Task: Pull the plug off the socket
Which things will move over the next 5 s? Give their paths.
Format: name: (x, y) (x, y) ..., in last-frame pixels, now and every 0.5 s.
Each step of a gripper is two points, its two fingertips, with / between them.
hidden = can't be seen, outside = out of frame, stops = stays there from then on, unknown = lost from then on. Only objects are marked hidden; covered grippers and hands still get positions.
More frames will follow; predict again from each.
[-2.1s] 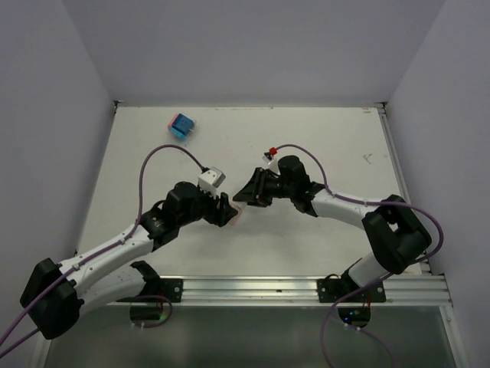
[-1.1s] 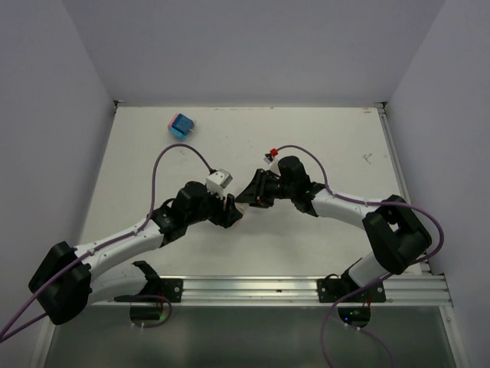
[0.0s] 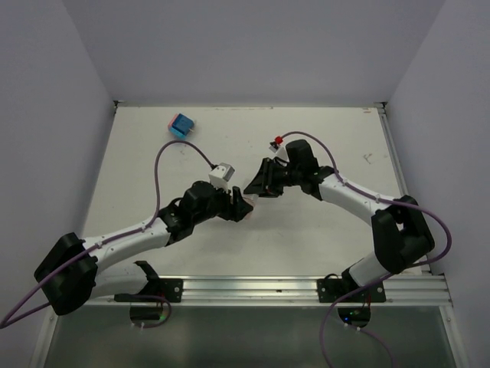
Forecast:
peach cube socket: (244, 208) (240, 219) (229, 232) (221, 233) (218, 228) (214, 222) (214, 212) (234, 173) hidden hidden (246, 169)
white plug adapter: (251, 192) (274, 177) (304, 157) (312, 154) (307, 163) (302, 170) stops
robot's left gripper: (238, 204)/(251, 209) (243, 203)/(256, 206) (218, 234)/(233, 237) (216, 227)/(231, 230) (209, 220)/(224, 221) (208, 218)/(223, 219) (204, 211)/(219, 210) (229, 167)/(244, 167) (242, 149)/(257, 151) (244, 148)/(258, 150) (239, 151)/(262, 153)
robot's right gripper: (247, 190)/(252, 192) (254, 187)/(259, 189) (309, 144)/(314, 148) (307, 162)/(312, 167) (296, 164)/(300, 169) (299, 169)/(311, 181) (311, 175)/(328, 186) (310, 189)/(327, 197) (308, 200)/(325, 207) (307, 203)/(325, 210) (307, 206)/(325, 213)

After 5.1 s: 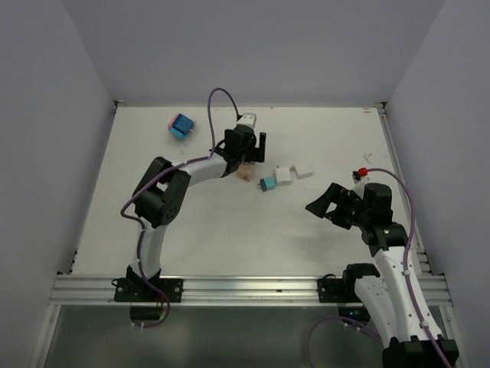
blue cube socket: (182, 124) hidden hidden hidden hidden hidden (208, 175) (215, 204) (221, 215) (226, 223) (227, 224)
light blue plug: (178, 133) hidden hidden (178, 133) (179, 134) (184, 142) (198, 174) (208, 211) (213, 223) (216, 232) (217, 232)
white plug adapter: (192, 124) hidden hidden hidden hidden hidden (218, 170) (225, 198) (231, 206) (235, 212) (237, 212)
robot's left gripper: (238, 149)/(261, 152) (208, 120)/(234, 121) (167, 114)/(192, 115) (171, 114)/(192, 120) (174, 118)/(193, 124) (175, 122)/(191, 127) (181, 151)/(197, 155) (204, 193)/(221, 200) (213, 210)/(228, 217) (217, 214)/(230, 222) (217, 213)/(231, 222)
robot's right gripper: (307, 207)/(325, 214) (306, 207)/(323, 214) (302, 207)/(319, 213) (299, 214)/(314, 221) (299, 214)/(314, 221) (299, 214)/(314, 221) (299, 214)/(315, 219) (292, 213)/(307, 216) (255, 215)/(271, 213) (236, 220)/(251, 215) (234, 217)/(248, 212)

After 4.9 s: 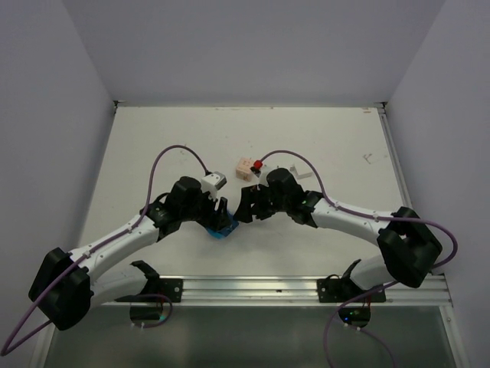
blue cube socket: (227, 224) (227, 223) (228, 218) (230, 210) (231, 212) (232, 215) (233, 219) (232, 226) stops
light blue plug: (217, 232) (217, 232) (218, 227) (220, 221) (221, 222) (222, 225) (222, 229) (221, 235) stops
white plug adapter: (237, 212) (237, 212) (239, 206) (241, 199) (242, 201) (243, 202) (244, 204) (242, 208) stops
robot's left gripper: (217, 213)/(231, 222) (217, 213)/(230, 221) (218, 208)/(232, 215) (220, 202)/(234, 208) (220, 203)/(233, 210) (221, 207)/(234, 215) (223, 210)/(235, 217) (222, 219)/(235, 225) (221, 215)/(234, 223) stops
robot's right gripper: (234, 217)/(249, 212) (240, 219)/(255, 218) (235, 205)/(248, 215) (233, 197)/(242, 210) (236, 197)/(245, 207) (242, 201)/(249, 206) (243, 201)/(251, 206) (237, 189)/(245, 192) (240, 198)/(252, 202) (233, 201)/(242, 205) (236, 203)/(239, 205)

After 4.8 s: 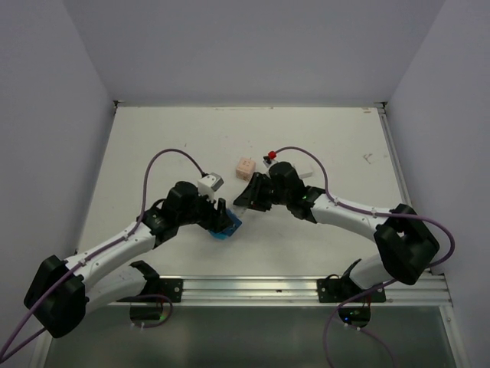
blue cube socket: (230, 223) (232, 221) (231, 223) (228, 227) (226, 222) (225, 218) (224, 218) (229, 216) (234, 215) (238, 213) (238, 211)
light blue plug: (219, 233) (221, 231) (220, 233) (218, 235) (217, 230) (216, 227) (215, 226) (219, 225) (225, 224) (228, 222) (228, 220)
white plug adapter: (240, 208) (243, 207) (258, 192) (293, 171) (317, 170) (317, 175) (318, 177) (318, 178) hidden (318, 178) (318, 178)
robot's left gripper: (220, 214)/(233, 222) (219, 214)/(232, 222) (225, 211)/(238, 219) (218, 218)/(233, 226) (217, 214)/(232, 220) (215, 208)/(231, 214) (215, 209)/(231, 215) (219, 206)/(234, 213) (226, 203)/(240, 213) (231, 201)/(244, 212) (231, 200)/(243, 211)
robot's right gripper: (234, 202)/(239, 204) (238, 203)/(241, 204) (255, 190)/(258, 192) (286, 167)/(289, 169) (325, 168)/(327, 171) (318, 172)/(319, 175) (319, 167)/(330, 181) (290, 172)/(306, 183) (250, 195)/(265, 204) (235, 204)/(250, 212) (235, 205)/(244, 210)

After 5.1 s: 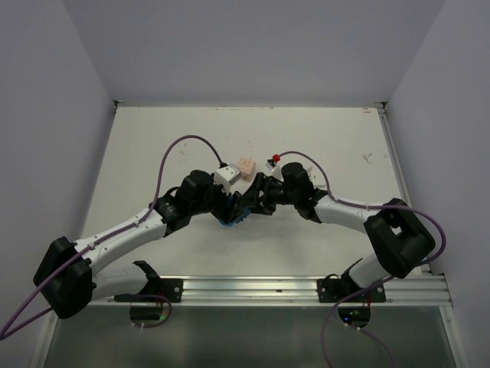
blue cube socket: (238, 211) (242, 202) (241, 196) (244, 191) (245, 186) stops
light blue plug: (227, 220) (230, 212) (229, 205) (228, 201) (229, 196) (228, 194) stops
robot's left gripper: (230, 198)/(243, 211) (210, 189)/(234, 193) (212, 206)/(229, 202) (219, 207)/(226, 205) (219, 210)/(232, 205) (222, 208)/(229, 205) (225, 203)/(230, 200) (224, 199)/(227, 197) stops
robot's right gripper: (235, 205)/(244, 210) (240, 199)/(249, 204) (242, 193)/(250, 199) (246, 187)/(252, 194) (247, 182)/(252, 189) stops

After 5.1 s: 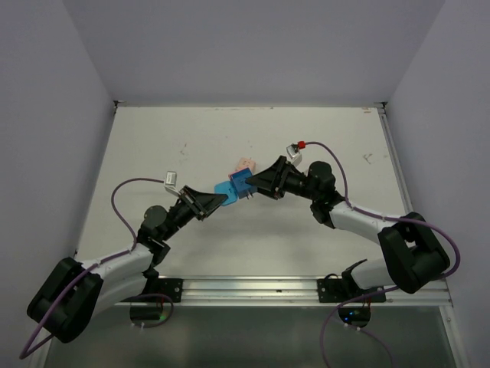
blue cube socket: (243, 183) (251, 175) (261, 164) (268, 165) (271, 183) (275, 196) (275, 202) (265, 203) (253, 202) stops
light blue plug: (225, 193) (222, 191) (218, 189) (216, 189) (217, 192) (222, 184) (218, 193) (215, 198) stops
pink plug: (240, 178) (249, 168) (260, 157) (268, 156) (273, 172) (275, 185) (274, 190) (262, 191) (247, 192) (244, 192) (242, 192)
robot's left gripper: (226, 196)/(226, 195) (224, 198)/(224, 197) (222, 198)/(222, 196) (216, 191)/(215, 189) (216, 199)/(217, 197) (223, 183)/(225, 180) (213, 198)/(222, 186) (203, 192)/(219, 183) (223, 194)/(235, 188) (232, 191)/(242, 185) (239, 193)/(245, 185)
robot's right gripper: (246, 181)/(250, 186) (246, 182)/(249, 188) (249, 181)/(250, 185) (269, 159)/(272, 164) (274, 181)/(282, 183) (277, 195)/(287, 195) (277, 201)/(288, 200) (269, 207)/(277, 204) (258, 202)/(261, 198) (255, 203)/(257, 198) (254, 201)/(256, 196)

